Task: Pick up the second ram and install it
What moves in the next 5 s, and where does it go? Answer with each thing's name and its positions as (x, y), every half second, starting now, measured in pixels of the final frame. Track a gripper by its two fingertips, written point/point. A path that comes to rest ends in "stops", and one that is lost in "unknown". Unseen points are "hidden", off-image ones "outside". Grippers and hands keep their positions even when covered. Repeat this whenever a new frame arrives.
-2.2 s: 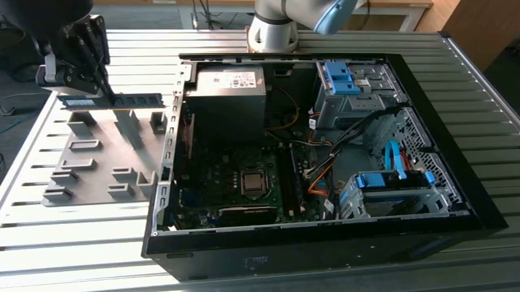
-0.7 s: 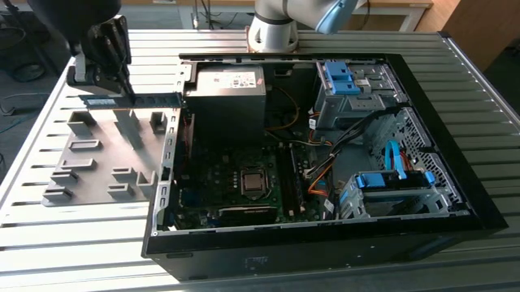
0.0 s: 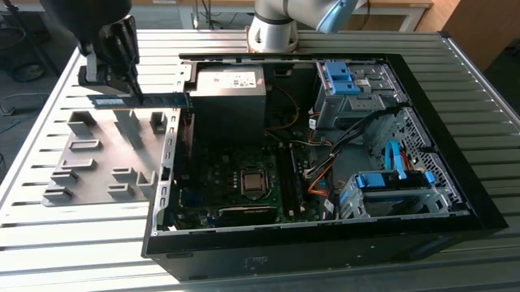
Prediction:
blue RAM stick: (140, 101) (146, 101) (153, 101) (160, 100) (167, 100) (173, 100) (181, 100) (190, 100) (198, 99) (205, 99) (213, 99)
gripper: (137, 104)/(136, 106) (144, 104)/(143, 106) (150, 104)/(150, 106) (157, 103)/(156, 106) (164, 103)/(163, 105) (171, 103)/(170, 105) (178, 103)/(178, 105) (186, 103)/(186, 105) (195, 103)/(194, 105) (204, 102)/(204, 105) (210, 102)/(210, 104)

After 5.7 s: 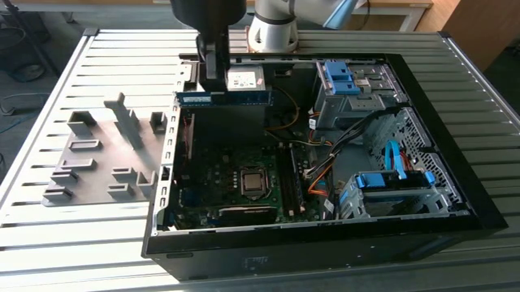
blue RAM stick: (223, 98) (233, 98) (242, 98) (251, 98) (262, 98) (271, 98) (277, 97) stops
gripper: (220, 102)/(220, 104) (228, 102)/(228, 104) (236, 102)/(236, 104) (245, 101)/(246, 104) (258, 101)/(259, 103) (266, 101)/(266, 103) (272, 101)/(273, 103) stops

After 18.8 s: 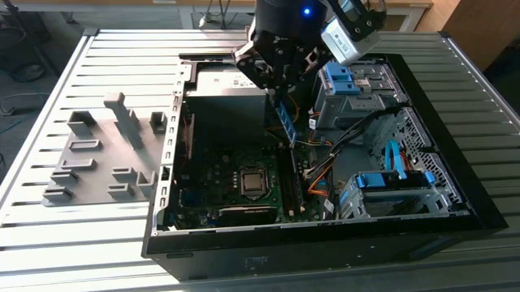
blue RAM stick: (281, 111) (282, 113) (283, 116) (283, 119) (283, 121) (283, 124) (283, 126) (284, 129) (285, 131) (286, 134) (286, 137)
gripper: (279, 106)/(276, 106) (281, 107)/(278, 108) (281, 109)/(278, 109) (281, 111)/(279, 112) (281, 113)/(279, 114) (282, 115)/(279, 115) (282, 117)/(280, 118) (283, 120)/(280, 121) (285, 123)/(282, 123) (285, 125)/(282, 125) (285, 128)/(282, 128)

